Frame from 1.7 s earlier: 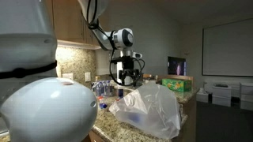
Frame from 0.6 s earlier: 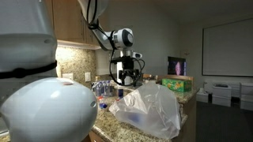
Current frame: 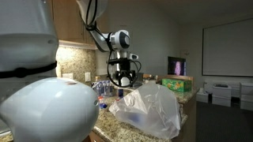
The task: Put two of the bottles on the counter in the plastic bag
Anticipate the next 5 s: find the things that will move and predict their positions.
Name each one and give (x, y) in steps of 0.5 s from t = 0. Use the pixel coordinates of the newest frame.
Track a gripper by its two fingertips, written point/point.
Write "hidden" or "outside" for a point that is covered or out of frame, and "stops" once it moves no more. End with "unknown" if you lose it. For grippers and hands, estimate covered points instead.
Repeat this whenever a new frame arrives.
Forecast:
clear water bottle with blue cap: (102, 104) (102, 104) (102, 104) (102, 104) (102, 104) (102, 104) (102, 104) (102, 104) (102, 104) (104, 103) (108, 100)
gripper: (131, 87)/(121, 86) (116, 88)/(105, 87) (106, 93)/(95, 92) (106, 98)/(95, 98) (106, 98)/(95, 99) (106, 104)/(94, 104) (109, 104)/(98, 105) (110, 106)/(100, 107) (110, 106)/(102, 108) (109, 107)/(105, 108) (110, 104)/(106, 105)

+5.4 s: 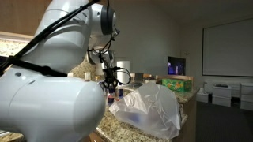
gripper: (115, 92)/(111, 93) (113, 90)/(109, 90) (113, 91)/(109, 92) (116, 87)/(108, 88) (118, 87)/(108, 88) (121, 84)/(111, 85) (122, 84)/(111, 85) (127, 79)/(116, 80) (121, 83)/(112, 83) (123, 88)/(115, 87) (121, 91)/(113, 89)

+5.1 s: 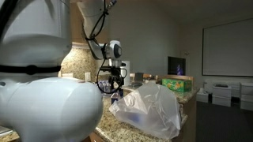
clear water bottle with blue cap: (115, 99) (114, 99) (114, 98) (111, 96) (115, 95) (121, 95) (128, 94) (130, 96) (132, 97) (132, 103) (133, 107)
gripper: (120, 91)/(113, 90) (117, 93)/(114, 92) (117, 93)/(114, 92) (113, 86)/(110, 87) (113, 92)/(109, 93) (118, 87)/(115, 89) (123, 87)/(120, 90) (127, 90)/(125, 92) (129, 91)/(126, 93) (130, 98)/(126, 99) (132, 100)/(129, 102)

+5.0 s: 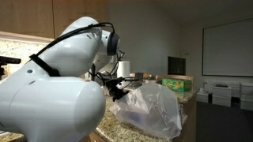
clear water bottle with blue cap: (133, 107) (132, 113) (132, 118) (132, 121) stops
gripper: (132, 100)/(129, 102) (134, 100)/(126, 105) (133, 96)/(123, 103) (123, 92)/(112, 96) (114, 93)/(103, 95) (112, 93)/(102, 94) (113, 96)/(103, 98) (119, 94)/(109, 96) (124, 84)/(115, 86) (123, 81)/(115, 83) (123, 81)/(116, 83)

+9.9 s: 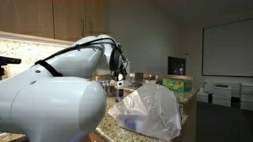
gripper: (124, 80)/(118, 81) (129, 72)/(123, 71) (131, 66)/(122, 66) (129, 63)/(119, 64) (128, 65)/(118, 66) (127, 79)/(118, 79) (124, 83)/(116, 83) (120, 90)/(111, 89) (116, 95)/(108, 93) (118, 99)/(109, 98) (120, 97)/(111, 98)

